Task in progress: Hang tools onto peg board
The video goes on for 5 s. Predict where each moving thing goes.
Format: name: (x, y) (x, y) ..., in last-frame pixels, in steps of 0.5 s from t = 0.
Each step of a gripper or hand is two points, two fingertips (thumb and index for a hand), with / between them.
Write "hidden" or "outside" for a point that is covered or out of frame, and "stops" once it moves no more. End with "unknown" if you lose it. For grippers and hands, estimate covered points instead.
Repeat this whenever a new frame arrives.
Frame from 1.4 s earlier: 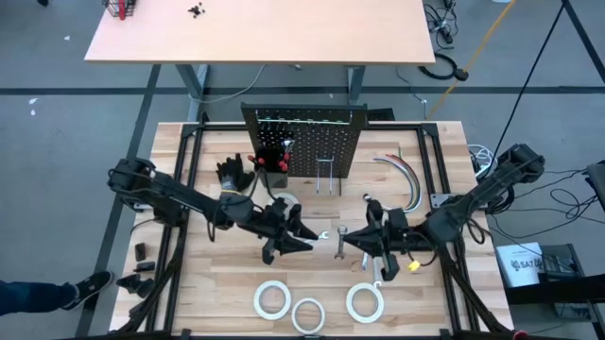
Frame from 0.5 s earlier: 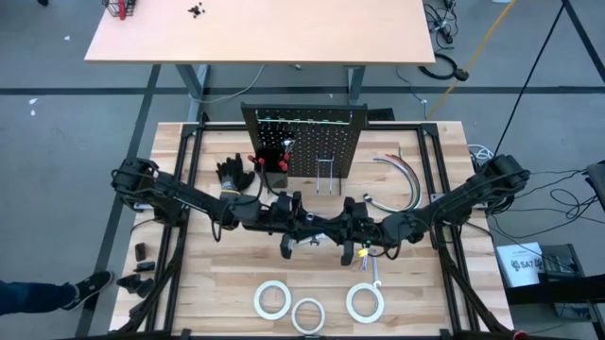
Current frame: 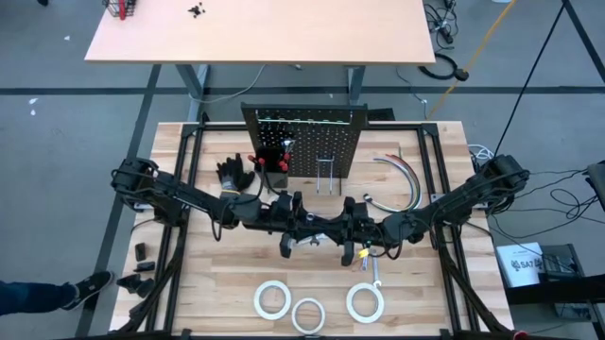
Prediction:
dark steel wrench: (312, 230) (310, 231) (309, 232) (302, 226) (293, 215) (295, 213) (297, 209) (298, 204) (297, 202) stops
robot's left gripper: (326, 228)/(325, 232) (326, 233)/(323, 247) (325, 237)/(325, 237) (317, 240)/(317, 240) (316, 221)/(316, 221) (316, 219)/(316, 219) (316, 212)/(316, 212) (317, 206)/(317, 206) (317, 202)/(317, 202) (317, 201)/(317, 204) (303, 198)/(304, 205)
robot's right gripper: (313, 222)/(313, 222) (313, 214)/(313, 214) (313, 214)/(313, 214) (330, 218)/(330, 212) (314, 242)/(313, 231) (309, 234)/(310, 221) (307, 228)/(308, 216) (306, 223)/(306, 211) (305, 215)/(305, 210) (305, 212)/(305, 212) (308, 208)/(308, 207)

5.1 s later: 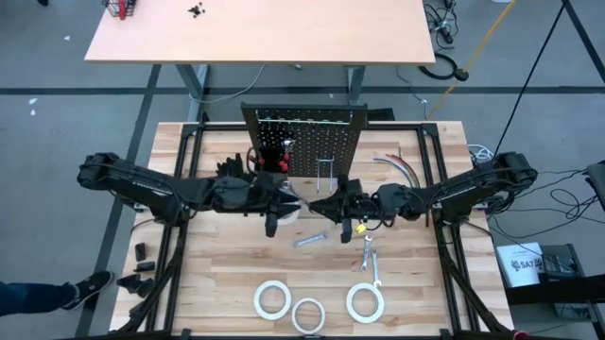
dark steel wrench: (301, 197) (309, 190) (318, 182) (308, 209) (305, 213) (303, 217) (303, 218) (303, 219) (303, 222) (291, 235) (283, 251)
robot's left gripper: (299, 200)/(301, 206) (286, 198)/(288, 204) (291, 188)/(295, 191) (305, 200)/(307, 206) (305, 223)/(305, 232) (301, 216)/(301, 225) (302, 208)/(302, 217) (302, 213)/(302, 216) (302, 220)/(302, 221) (288, 233)/(288, 233) (276, 252)/(275, 252)
robot's right gripper: (309, 206)/(309, 205) (315, 195)/(316, 195) (328, 188)/(328, 188) (317, 212)/(317, 211) (313, 221)/(313, 221) (313, 223)/(313, 222) (312, 224)/(312, 223) (312, 224)/(312, 223) (312, 231)/(312, 226) (320, 260)/(315, 247) (333, 266)/(315, 259)

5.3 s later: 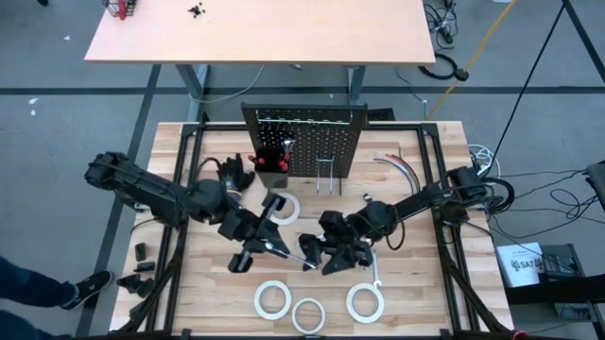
dark steel wrench: (292, 257) (292, 258) (289, 262) (289, 263) (294, 260) (302, 237) (314, 199) (335, 165) (332, 155) (325, 153) (322, 154)
robot's left gripper: (287, 255)/(287, 255) (286, 259)/(285, 259) (282, 265)/(282, 265) (281, 265)/(281, 265) (297, 255)/(293, 259) (283, 241)/(276, 249) (258, 224)/(253, 234) (270, 233)/(266, 243) (276, 233)/(273, 243) stops
robot's right gripper: (321, 272)/(304, 268) (322, 278)/(302, 275) (309, 277)/(293, 274) (301, 278)/(291, 276) (294, 278)/(293, 277) (300, 267)/(299, 267) (310, 210)/(310, 209) (327, 174)/(327, 174) (326, 167)/(326, 166) (317, 166)/(317, 166) (317, 160)/(317, 160)

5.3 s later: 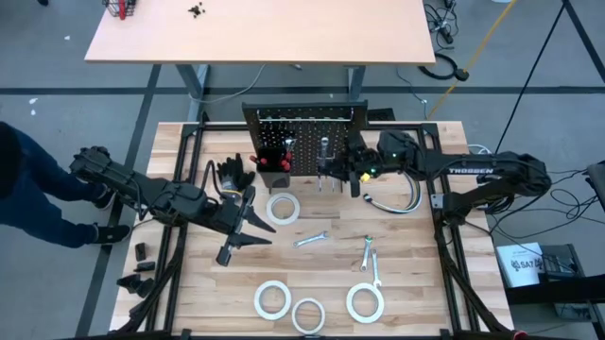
dark steel wrench: (322, 156) (330, 149) (331, 145) (329, 143) (330, 140) (330, 139) stops
human hand: outside (4, 94)/(8, 98) (4, 94)/(8, 99) (5, 94)/(9, 100) (4, 93)/(8, 98) (2, 94)/(6, 101) (1, 100)/(3, 111) outside outside outside outside
robot's right gripper: (317, 168)/(317, 168) (326, 162)/(326, 162) (324, 159)/(324, 159) (322, 156)/(322, 155) (323, 153)/(323, 153) (323, 154)/(323, 154) (322, 154)/(324, 150) (322, 155)/(324, 148) (326, 155)/(332, 148) (342, 167)/(347, 160) (346, 227)/(352, 222)

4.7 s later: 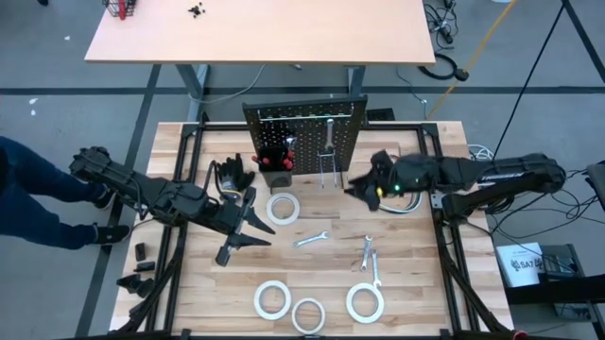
human hand: outside outside outside (4, 88)/(8, 94) outside outside outside (13, 59)/(22, 67) (9, 15)/(17, 22) outside outside
robot's left gripper: (276, 233)/(272, 243) (289, 242)/(286, 251) (296, 250)/(293, 258) (295, 253)/(293, 261) (295, 233)/(295, 241) (297, 224)/(298, 231) (292, 235)/(291, 243) (290, 226)/(289, 234) stops
robot's right gripper: (343, 190)/(347, 183) (353, 246)/(361, 241) (366, 268)/(377, 264) (369, 254)/(379, 248) (363, 247)/(374, 242) (372, 259)/(384, 254) (366, 267)/(377, 265) (370, 267)/(378, 266) (371, 267)/(378, 265) (383, 251)/(384, 251) (378, 243)/(379, 243)

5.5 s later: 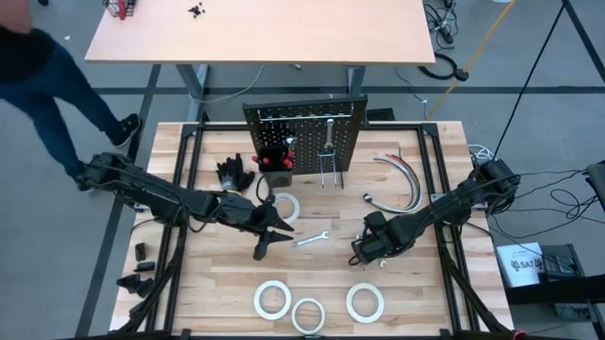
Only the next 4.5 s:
robot's left gripper: (294, 230)/(293, 238) (314, 228)/(314, 236) (344, 245)/(343, 251) (342, 239)/(342, 239) (343, 238)/(343, 238) (343, 238)/(343, 238) (342, 239)/(342, 239) (342, 242)/(342, 242) (339, 246)/(339, 246) (338, 246)/(338, 246)
robot's right gripper: (374, 242)/(374, 241) (377, 235)/(378, 235) (377, 242)/(377, 242) (365, 256)/(365, 256) (370, 256)/(370, 256) (373, 253)/(373, 253) (376, 248)/(376, 248) (377, 246)/(377, 246) (375, 247)/(375, 247) (362, 250)/(362, 250)

